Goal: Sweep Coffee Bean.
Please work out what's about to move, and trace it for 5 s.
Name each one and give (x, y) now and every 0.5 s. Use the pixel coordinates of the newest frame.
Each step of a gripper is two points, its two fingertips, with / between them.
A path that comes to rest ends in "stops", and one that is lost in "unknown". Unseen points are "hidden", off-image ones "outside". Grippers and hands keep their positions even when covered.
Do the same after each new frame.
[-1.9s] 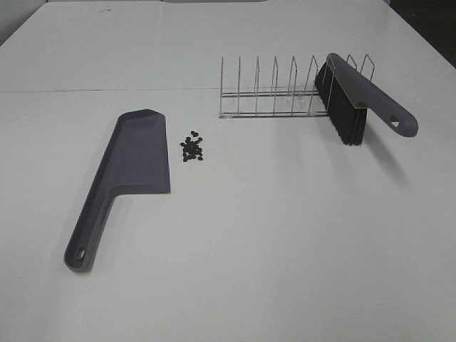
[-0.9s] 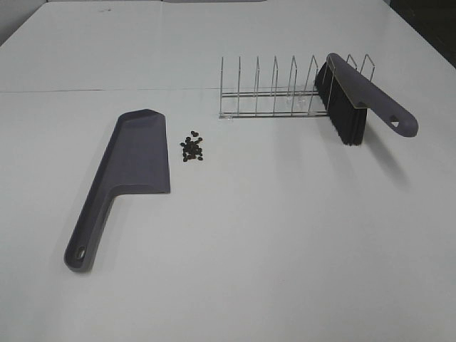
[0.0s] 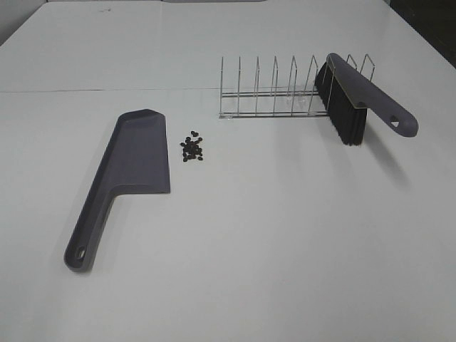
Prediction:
left gripper: outside outside outside outside outside outside outside (0, 125)/(26, 124) (20, 174)/(74, 172) (49, 207)/(111, 207) (60, 227)/(117, 228)

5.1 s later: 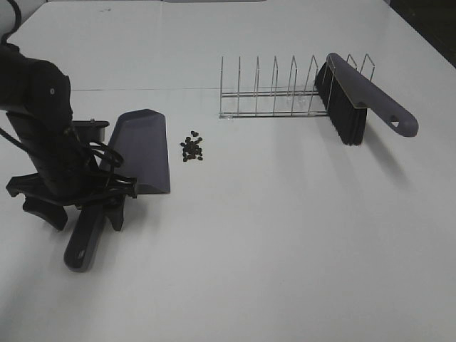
purple-gray dustpan: (124, 177) (124, 177) (124, 172) (117, 142) (117, 144) (118, 148) (119, 151) stops
left gripper: (61, 229)/(118, 230) (77, 225)/(106, 227) (77, 221)/(104, 223) (65, 188)/(95, 192) stops
right gripper: outside outside outside outside outside outside (376, 2)/(425, 6) (357, 22)/(403, 24) (342, 57)/(381, 55) (342, 83)/(375, 79) (343, 94)/(366, 89)

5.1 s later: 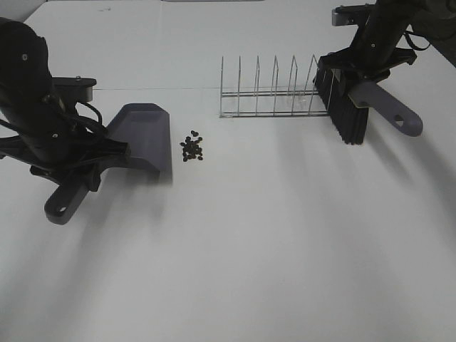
purple-gray dustpan: (120, 152) (120, 152) (131, 164) (134, 176) (138, 179) stops
purple-gray brush with black bristles: (360, 99) (374, 39) (373, 3) (348, 66) (314, 124) (251, 164) (208, 161) (231, 108) (303, 65) (380, 69) (403, 112)
dark coffee beans: (192, 147) (192, 147) (192, 147) (192, 147) (193, 147) hidden hidden (145, 166) stops
left gripper: (63, 185)/(94, 191) (63, 186)/(95, 191) (77, 202)/(106, 206) (83, 221)/(111, 225) (88, 226)/(115, 230) stops
right gripper: (343, 95)/(365, 90) (360, 32)/(383, 29) (361, 1)/(387, 0) (327, 64)/(353, 59) (291, 123)/(313, 115) (226, 163)/(247, 153) (183, 162)/(205, 152) (208, 108)/(231, 96) (279, 57)/(303, 47) (356, 62)/(384, 52) (385, 110)/(413, 101)

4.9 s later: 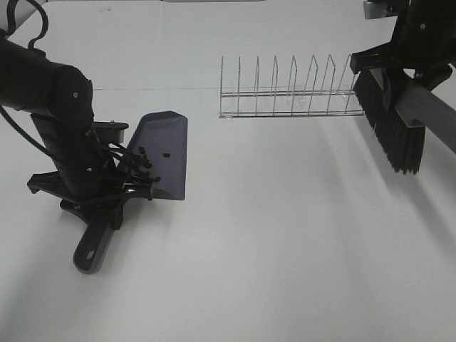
purple-gray dustpan: (140, 178) (140, 178) (140, 179) (140, 179) (140, 179) (140, 179) (141, 178) (155, 176) (156, 180) stops
purple-gray brush with black bristles: (406, 113) (394, 111) (382, 110) (371, 105) (364, 100) (360, 103) stops
dark coffee beans: (145, 166) (145, 166) (145, 166) (145, 166) (145, 166) (145, 166) (145, 166) (156, 165) (157, 169) stops
left gripper: (89, 225)/(117, 229) (89, 225)/(117, 229) (89, 225)/(117, 229) (89, 225)/(117, 229) (89, 225)/(117, 229) (89, 225)/(117, 229) (91, 226)/(119, 229) (107, 225)/(135, 228) (98, 219)/(152, 219) (18, 149)/(80, 147) outside
right gripper: (388, 110)/(417, 101) (376, 107)/(402, 99) (364, 105)/(388, 97) (352, 99)/(376, 92) (346, 94)/(370, 89) (341, 89)/(380, 85) (348, 48)/(405, 44) (337, 54)/(393, 49) (337, 60)/(393, 53) (343, 62)/(404, 58) (390, 78)/(454, 76)

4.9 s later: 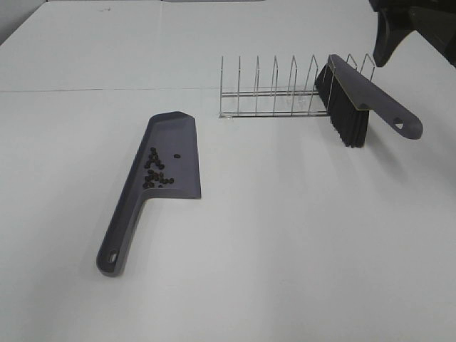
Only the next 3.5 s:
right gripper: (379, 66)/(453, 64) (455, 148)/(455, 150) outside outside outside outside outside outside

